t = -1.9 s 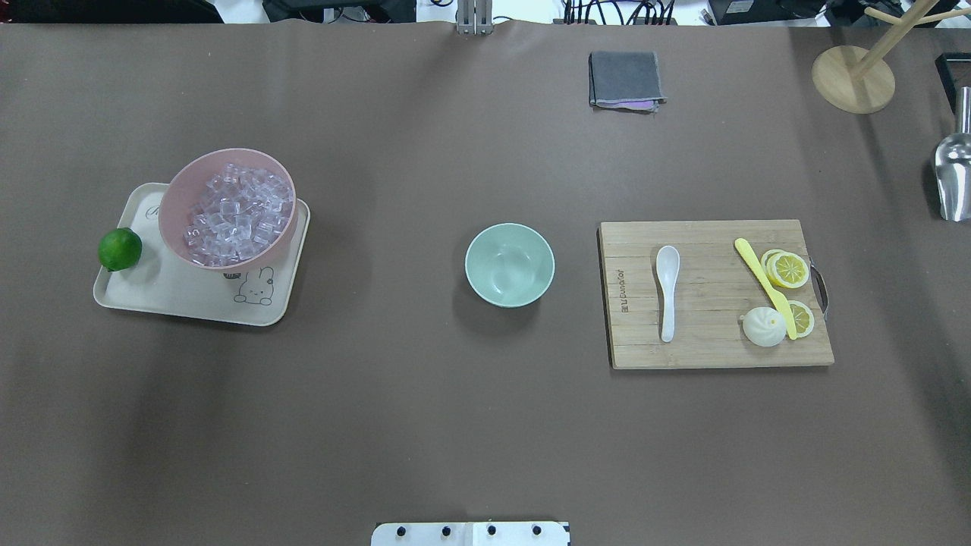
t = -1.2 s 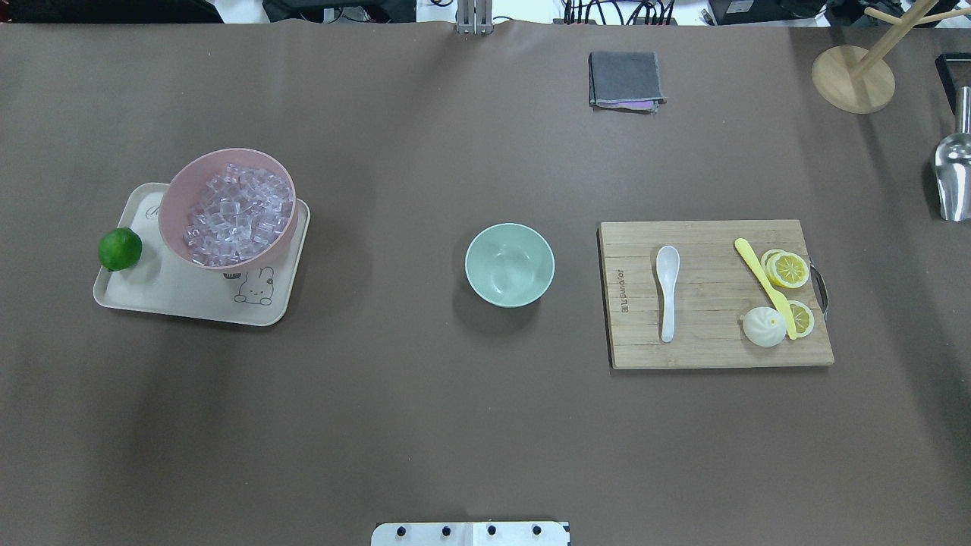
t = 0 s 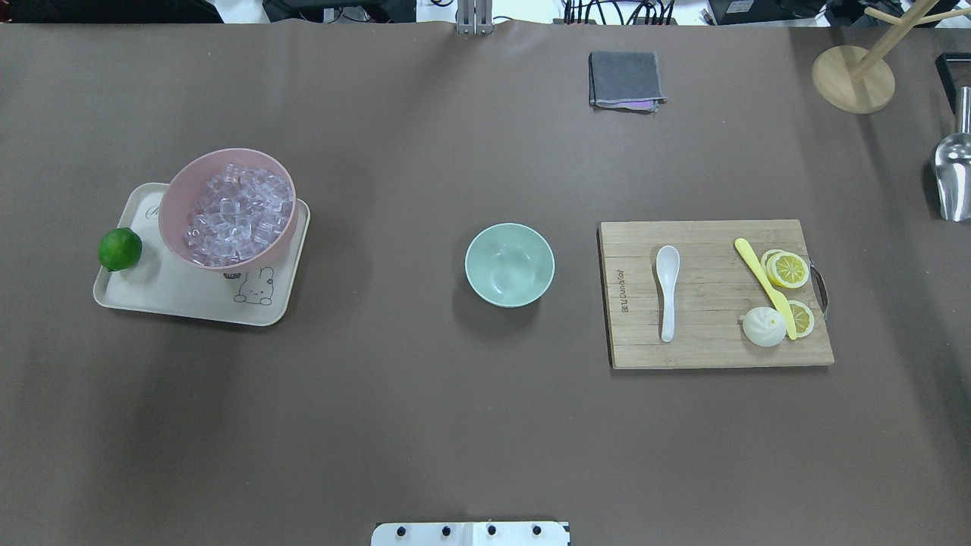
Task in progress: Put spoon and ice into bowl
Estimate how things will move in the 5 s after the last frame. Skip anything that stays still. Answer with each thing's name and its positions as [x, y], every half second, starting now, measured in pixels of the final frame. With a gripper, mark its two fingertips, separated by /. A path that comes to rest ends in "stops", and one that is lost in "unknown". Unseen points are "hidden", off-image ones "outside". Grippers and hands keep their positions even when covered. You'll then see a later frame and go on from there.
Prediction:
robot's left gripper: outside outside outside outside outside outside outside outside outside/[14, 57] [28, 66]/[88, 70] [138, 118]/[198, 124]

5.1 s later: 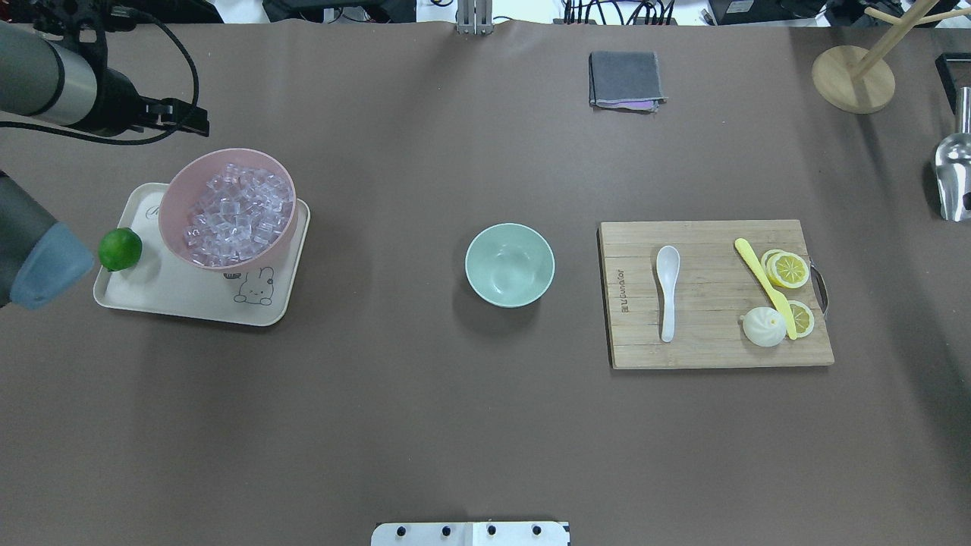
clear ice cube: [241, 205] [241, 205] [241, 205] [241, 205] [241, 205] [241, 205] [241, 205] [241, 203] [237, 176] [232, 150] [237, 146]
robot's left gripper: [146, 124]/[206, 129] [186, 156]/[244, 161] [203, 174]/[259, 180] [212, 187]/[258, 193] [210, 193]/[251, 199] [216, 198]/[245, 202] [223, 207]/[243, 210] [228, 206]/[243, 208] [219, 174]/[235, 175] [223, 154]/[239, 155] [227, 149]/[244, 150]
robot's right gripper: [967, 202]/outside [902, 170]/[952, 176] [816, 176]/[870, 187] [763, 183]/[818, 198] [716, 203]/[771, 217] [686, 211]/[742, 226] [677, 217]/[733, 232] [670, 223]/[726, 238] [649, 249]/[705, 261] [649, 289]/[702, 296] [658, 302]/[706, 304]

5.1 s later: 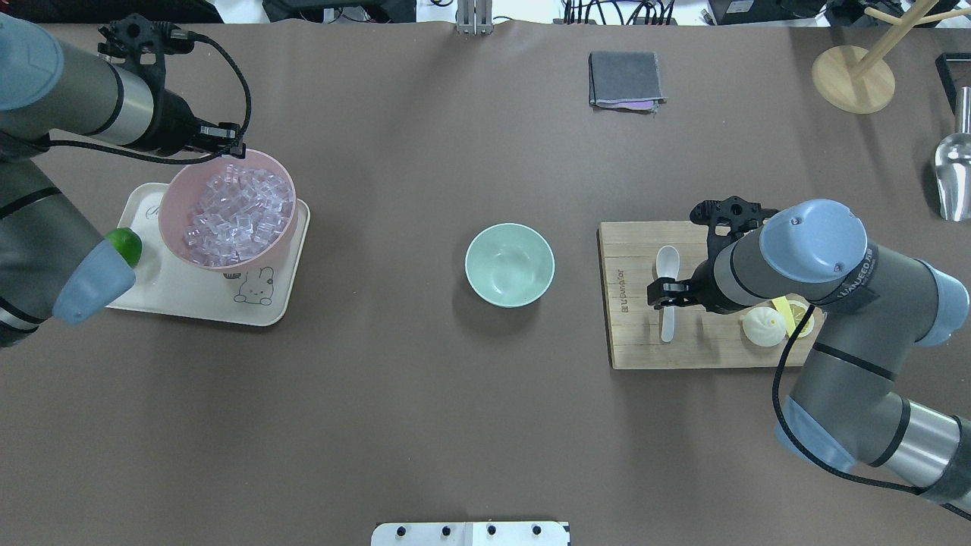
white ceramic spoon: [668, 290] [668, 290] [668, 290] [668, 288] [667, 273] [653, 248] [641, 235] [629, 234] [579, 249] [559, 261] [543, 270]
clear ice cube: [238, 146] [278, 153] [338, 186] [369, 204] [404, 219] [492, 240] [536, 250] hidden [501, 273] stops
robot's left gripper: [228, 149]/[244, 150] [271, 162]/[287, 161] [335, 198]/[351, 197] [358, 214]/[373, 213] [383, 228]/[399, 225] [467, 257]/[483, 254] [514, 255]/[530, 251] [495, 238]/[536, 232] [381, 155]/[442, 156] [213, 49]/[276, 54] [72, 25]/[133, 38]
robot's right gripper: [658, 302]/[705, 303] [651, 296]/[694, 297] [652, 295]/[690, 295] [660, 297]/[680, 297] [665, 276]/[675, 277] [648, 248]/[659, 250] [638, 243]/[650, 244] [624, 242]/[636, 243] [574, 255]/[586, 256] [535, 281]/[547, 281] [505, 293]/[517, 293]

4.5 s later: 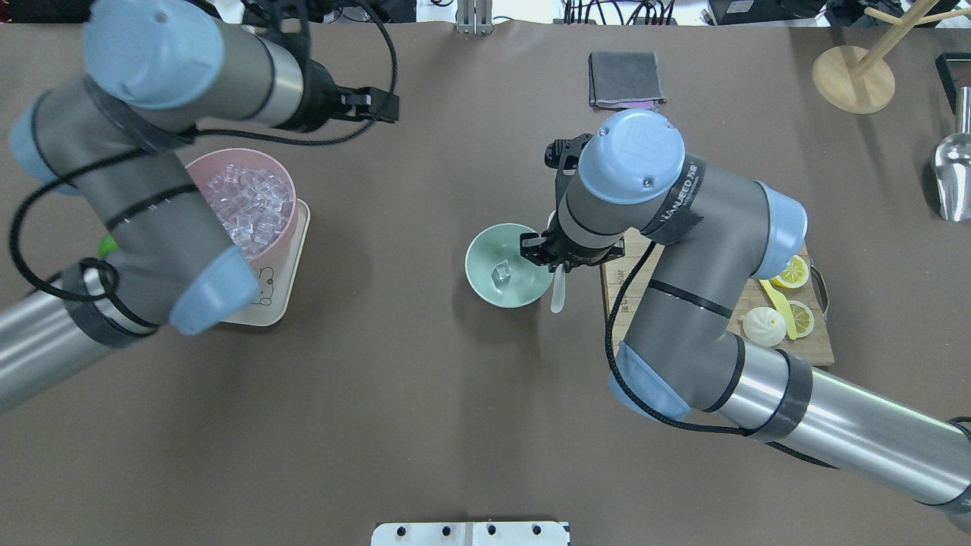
white ceramic spoon: [560, 261] [544, 270] [527, 279] [513, 287] stops
robot's left gripper: [219, 51]/[282, 56] [73, 25]/[135, 37] [45, 36]/[107, 50] outside/[59, 31] outside outside outside outside outside outside outside
robot's right gripper: [536, 280]/[547, 280] [506, 293]/[518, 293] [498, 283]/[512, 282] [532, 233]/[583, 231] [657, 216]/[715, 199] [735, 196]/[795, 182] [889, 181]/[947, 164] outside outside stops

